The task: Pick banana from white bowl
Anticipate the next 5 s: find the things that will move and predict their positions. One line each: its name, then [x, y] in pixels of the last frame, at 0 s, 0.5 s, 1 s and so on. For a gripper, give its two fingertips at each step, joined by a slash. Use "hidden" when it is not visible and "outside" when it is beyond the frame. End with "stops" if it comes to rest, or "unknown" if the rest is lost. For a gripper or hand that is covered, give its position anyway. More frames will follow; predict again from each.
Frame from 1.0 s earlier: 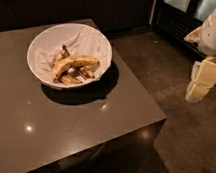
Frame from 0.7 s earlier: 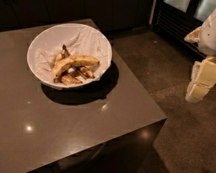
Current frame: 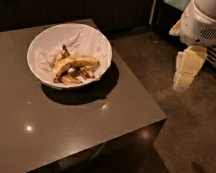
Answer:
robot gripper with yellow fingers: [180, 89]/[170, 33] [174, 85]/[163, 29] [172, 84]/[161, 28] [142, 73]/[132, 23] [125, 68]/[115, 21] [118, 65]/[109, 20] [100, 57]/[92, 19] [90, 58]/[83, 25] [83, 60]/[76, 32] [81, 61]/[76, 40] [80, 65]/[75, 46]

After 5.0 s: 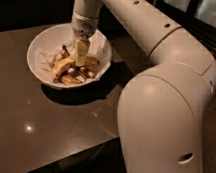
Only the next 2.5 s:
robot gripper with yellow fingers: [80, 65]/[75, 46] [78, 68]/[74, 52] [77, 67]/[74, 56] [77, 66]/[75, 56] [78, 66]/[76, 55] [79, 66]/[77, 54]

